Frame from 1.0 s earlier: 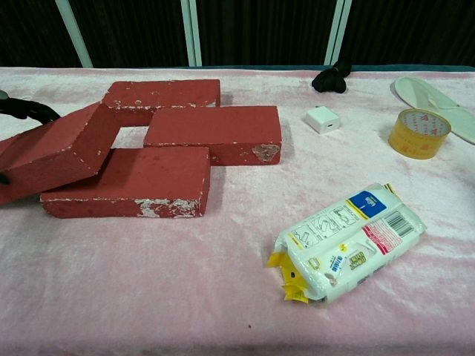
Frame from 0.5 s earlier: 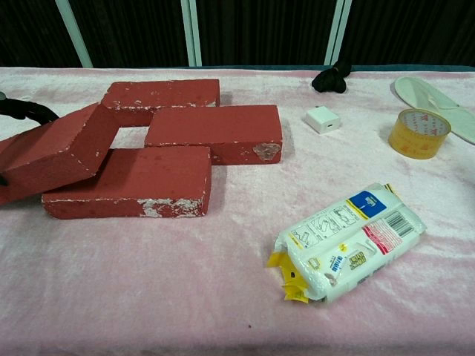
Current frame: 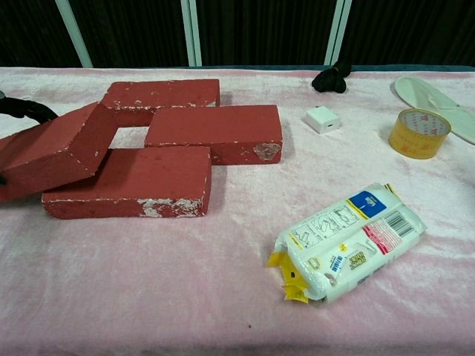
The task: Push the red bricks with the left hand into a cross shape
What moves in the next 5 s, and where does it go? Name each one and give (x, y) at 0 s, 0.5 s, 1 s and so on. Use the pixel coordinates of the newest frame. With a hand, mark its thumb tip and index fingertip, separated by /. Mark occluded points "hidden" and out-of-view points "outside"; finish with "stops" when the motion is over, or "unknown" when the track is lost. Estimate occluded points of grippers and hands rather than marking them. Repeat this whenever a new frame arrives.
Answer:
smooth red brick: (45, 154) (39, 112) (45, 84) (48, 104) (54, 116) (61, 120) (70, 122) (79, 127) (80, 127) (84, 130) (89, 140)
red brick with white scuffed side: (129, 182) (129, 182) (129, 182) (129, 182) (129, 182) (130, 182) (131, 182) (139, 185) (138, 185) (143, 185) (145, 185)
red brick with chipped corner: (215, 135) (215, 135) (215, 135) (215, 135) (215, 135) (215, 135) (215, 134) (221, 134) (222, 134) (225, 134) (226, 134)
left robot hand: (5, 183)/(59, 122) (0, 141)/(50, 79) (12, 104)/(55, 56) (24, 121)/(70, 79) (34, 132)/(80, 91) (44, 137)/(88, 96) (57, 138)/(99, 98) (68, 142)/(109, 102) (71, 143)/(111, 102) (76, 144)/(114, 101) (77, 140)/(115, 92)

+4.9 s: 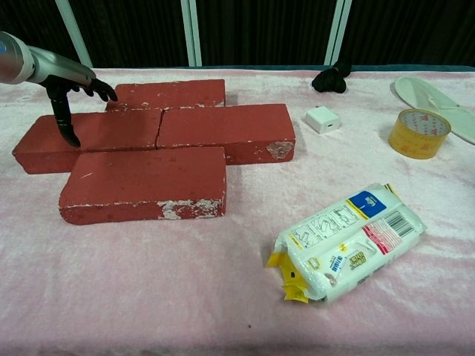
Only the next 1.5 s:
left robot hand: (79, 146)/(117, 101) (70, 118)/(107, 59) outside outside

